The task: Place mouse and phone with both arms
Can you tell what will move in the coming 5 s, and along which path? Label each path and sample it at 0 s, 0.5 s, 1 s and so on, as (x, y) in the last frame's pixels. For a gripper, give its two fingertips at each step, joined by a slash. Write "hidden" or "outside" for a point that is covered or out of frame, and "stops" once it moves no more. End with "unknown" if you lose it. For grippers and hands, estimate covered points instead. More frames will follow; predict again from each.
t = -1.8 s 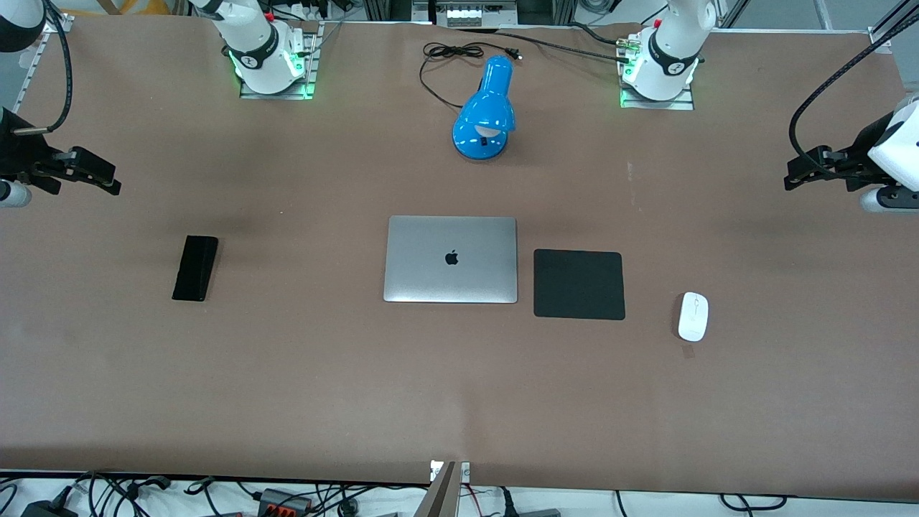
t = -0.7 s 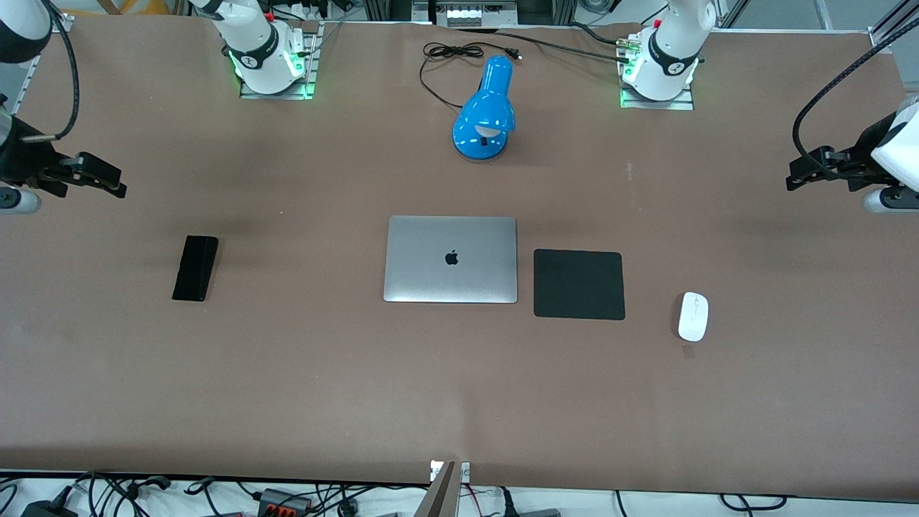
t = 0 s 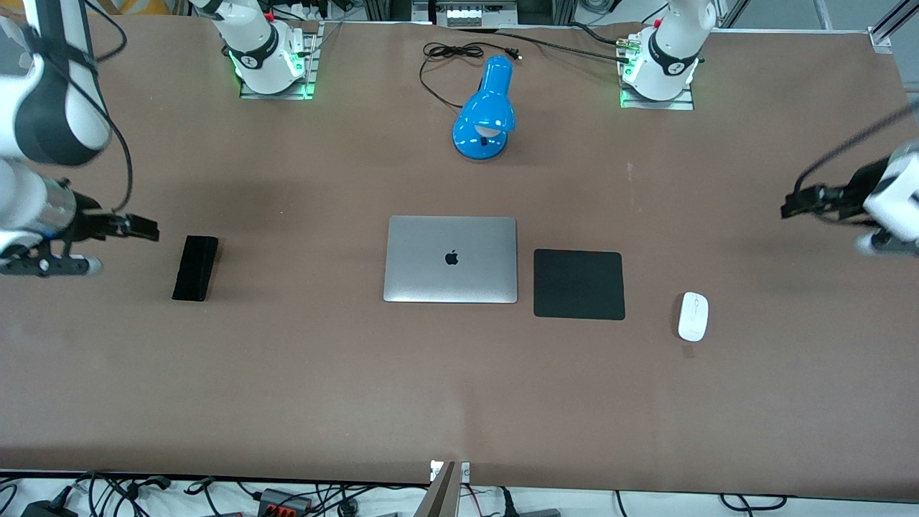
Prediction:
black phone: (195, 269) (195, 269) (195, 269) (198, 269) (200, 269) (200, 269) (200, 269) (201, 268) (211, 264) (275, 265) (330, 266)
white computer mouse: (694, 316) (694, 316) (694, 316) (694, 316) (694, 316) (694, 316) (694, 316) (694, 316) (666, 307) (625, 294) (590, 282)
robot's left gripper: (783, 213)/(836, 214) (723, 270)/(766, 274) (686, 304)/(726, 310) (675, 310)/(713, 321) (674, 314)/(711, 327) (673, 315)/(710, 328) (673, 314)/(709, 327) (678, 316)/(704, 325) (650, 310)/(675, 315) (589, 294)/(613, 298) (576, 284)/(600, 287)
robot's right gripper: (106, 235)/(154, 235) (143, 264)/(184, 266) (161, 263)/(198, 266) (179, 270)/(214, 273) (183, 272)/(218, 275) (180, 273)/(216, 272) (184, 273)/(219, 272) (186, 274)/(216, 271) (194, 272)/(225, 268) (271, 272)/(303, 272) (314, 270)/(345, 270)

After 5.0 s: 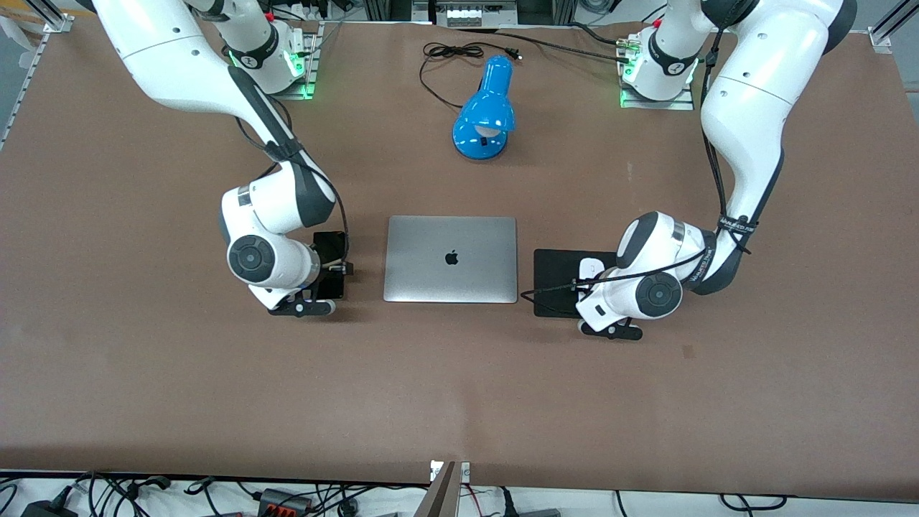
black phone: (329, 266) (348, 265) (359, 264) stops
robot's left gripper: (577, 285)/(601, 287) (573, 285)/(607, 288) (619, 285)/(661, 286) (702, 275)/(749, 270) (704, 243)/(754, 237) (731, 224)/(783, 219) (756, 195)/(812, 194) (753, 187)/(809, 187) stops
robot's right gripper: (313, 270)/(344, 270) (340, 268)/(369, 268) (342, 268)/(372, 268) (342, 269)/(373, 269) (319, 281)/(358, 282) (225, 266)/(272, 274) (117, 252)/(168, 260) (37, 238)/(95, 240) (49, 222)/(105, 224) (64, 214)/(119, 215) (67, 201)/(121, 203)

